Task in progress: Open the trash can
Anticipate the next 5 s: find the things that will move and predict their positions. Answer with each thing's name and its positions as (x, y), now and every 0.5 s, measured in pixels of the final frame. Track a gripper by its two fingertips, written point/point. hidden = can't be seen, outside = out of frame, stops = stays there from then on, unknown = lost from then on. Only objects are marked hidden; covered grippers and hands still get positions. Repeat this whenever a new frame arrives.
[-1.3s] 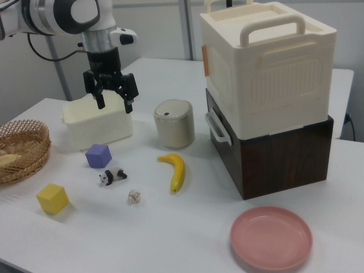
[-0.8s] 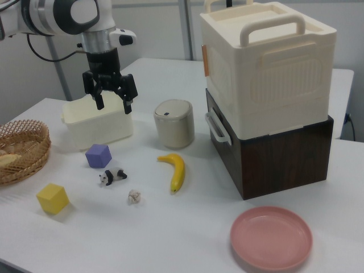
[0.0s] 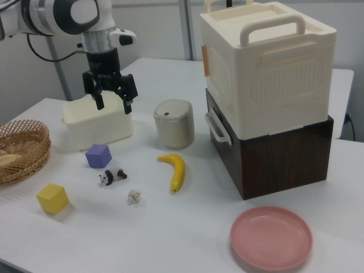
gripper: (128, 112)/(103, 109) (128, 113)/(103, 109) (128, 113)/(103, 109) (127, 114)/(106, 111) (117, 115)/(114, 115) (126, 107)/(126, 107) (149, 90)/(149, 90) (163, 96)/(163, 96) (167, 111)/(167, 111) (168, 113)/(168, 113) (159, 98)/(159, 98)

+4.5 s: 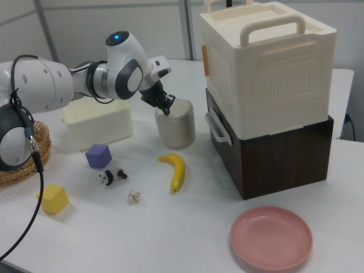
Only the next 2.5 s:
small beige trash can: (175, 123) (175, 120) (176, 117) stops
gripper: (168, 113)/(168, 113) (160, 98)/(160, 98) (134, 101)/(132, 101) (128, 109)/(110, 106) (135, 108)/(110, 105) (136, 108)/(111, 104)

